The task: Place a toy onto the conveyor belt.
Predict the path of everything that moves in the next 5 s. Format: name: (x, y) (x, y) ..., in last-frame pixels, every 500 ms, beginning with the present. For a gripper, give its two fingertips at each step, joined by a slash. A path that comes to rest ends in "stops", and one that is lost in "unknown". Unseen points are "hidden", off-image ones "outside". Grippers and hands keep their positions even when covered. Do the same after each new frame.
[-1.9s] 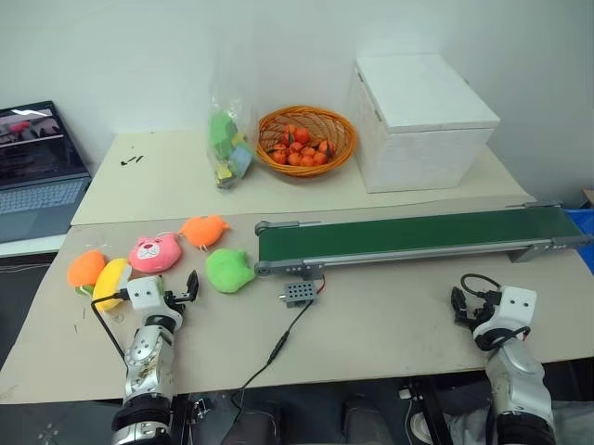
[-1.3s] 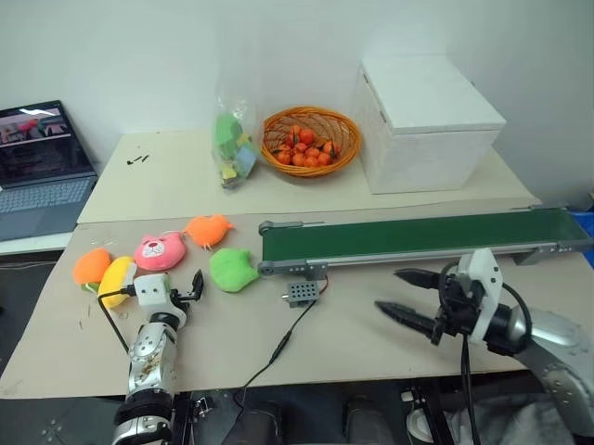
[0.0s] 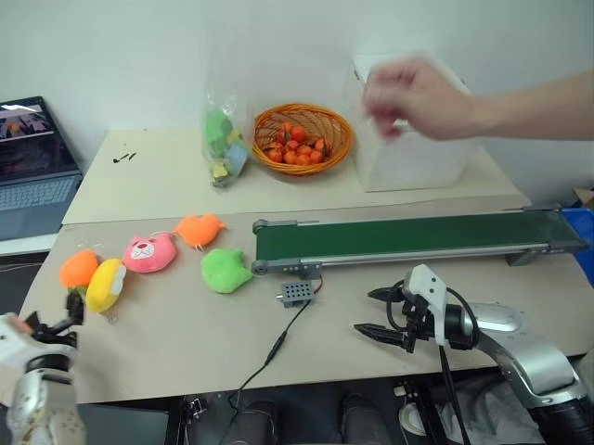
orange carrot plush toy: (79, 270) (79, 270) (69, 276) (62, 276) (60, 275) (59, 274) (61, 275) (64, 277) (67, 279) (61, 281) (62, 281)
yellow plush toy: (106, 285) (106, 285) (99, 290) (98, 291) (98, 291) (98, 291) (103, 292) (111, 292) (119, 293) stops
left gripper: (74, 290)/(32, 312) (43, 260)/(28, 273) (75, 277)/(63, 283) (71, 279)/(62, 281) (66, 282)/(59, 283) (80, 292)/(64, 289) (83, 287)/(70, 275) (82, 274)/(75, 252) (80, 262)/(81, 229) (28, 284)/(34, 257) (38, 295)/(51, 266)

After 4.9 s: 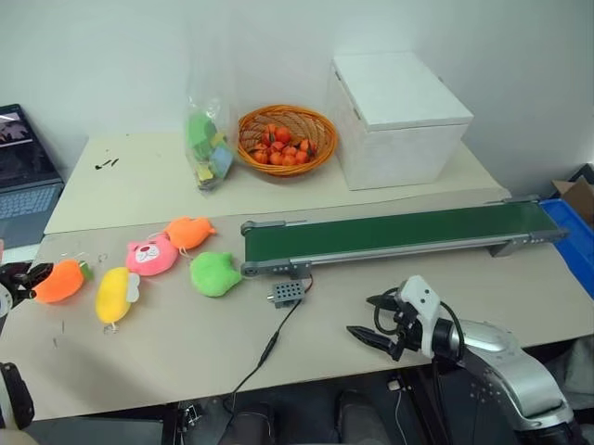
orange carrot plush toy: (61, 281) (63, 281) (64, 281) (68, 280) (67, 279) (70, 276) (71, 275) (71, 281) (83, 278) (74, 250) (201, 204)
left gripper: (35, 295)/(52, 265) (47, 293)/(47, 272) (59, 292)/(41, 278) (70, 292)/(46, 280) (78, 300)/(54, 281) (79, 289)/(58, 277) (76, 271)/(58, 271) (84, 281)/(63, 277) (101, 287)/(75, 279) (89, 255)/(67, 254) (206, 198)/(184, 197)
right gripper: (346, 327)/(367, 299) (350, 326)/(372, 298) (355, 325)/(377, 297) (357, 324)/(379, 297) (357, 324)/(380, 297) (356, 322)/(379, 296) (355, 320)/(378, 294) (366, 324)/(391, 299) (380, 326)/(407, 302) (373, 324)/(399, 301) (362, 313)/(388, 290)

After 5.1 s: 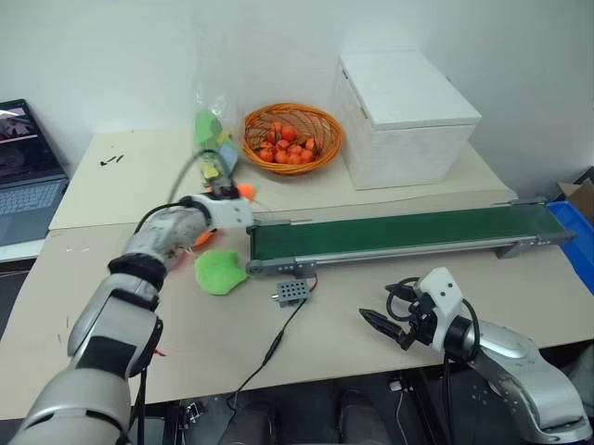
orange carrot plush toy: (233, 195) (253, 206) (273, 218) (288, 228) (276, 236) (263, 243) (280, 225) (329, 224) (373, 219) (417, 214) (452, 210)
left gripper: (236, 185)/(214, 184) (258, 197)/(242, 204) (280, 208)/(270, 224) (296, 218)/(291, 241) (284, 213)/(279, 248) (269, 209)/(265, 254) (219, 214)/(217, 242) (200, 194)/(204, 221) (203, 207)/(214, 235) (207, 219)/(224, 249) (211, 229)/(232, 259)
right gripper: (359, 311)/(385, 287) (354, 305)/(376, 278) (349, 300)/(367, 268) (348, 290)/(361, 256) (348, 283)/(359, 249) (345, 277)/(357, 244) stops

